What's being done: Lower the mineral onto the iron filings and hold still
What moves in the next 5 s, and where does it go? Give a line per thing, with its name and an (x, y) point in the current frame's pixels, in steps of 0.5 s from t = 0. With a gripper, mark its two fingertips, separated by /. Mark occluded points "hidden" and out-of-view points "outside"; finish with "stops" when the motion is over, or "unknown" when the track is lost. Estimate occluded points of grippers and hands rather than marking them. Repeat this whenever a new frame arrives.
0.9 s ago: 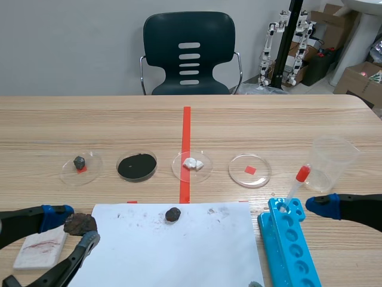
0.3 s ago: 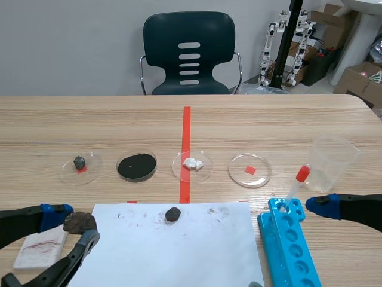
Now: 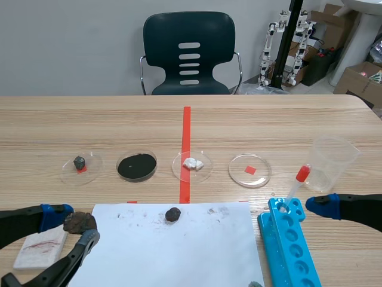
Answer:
rough brown mineral: (80, 223) (94, 178) hidden hidden hidden hidden hidden hidden hidden hidden (103, 117)
robot's left gripper: (74, 218)/(90, 231) (91, 171)/(106, 178) (103, 132)/(115, 134) (125, 147)/(135, 148) (129, 158)/(138, 159) (134, 165)/(143, 165) (132, 165)/(141, 166) (132, 165)/(141, 166) (132, 165)/(141, 166) (129, 136)/(139, 137) (97, 116)/(111, 122)

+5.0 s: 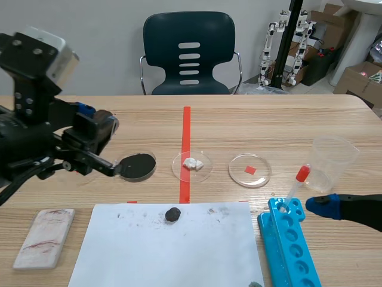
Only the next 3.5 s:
rough brown mineral: (103, 117) (109, 147) (114, 181) (113, 183) (113, 186) stops
robot's left gripper: (97, 116)/(111, 122) (108, 152)/(123, 164) (109, 178)/(124, 192) (109, 177)/(124, 192) (108, 183)/(123, 197) stops

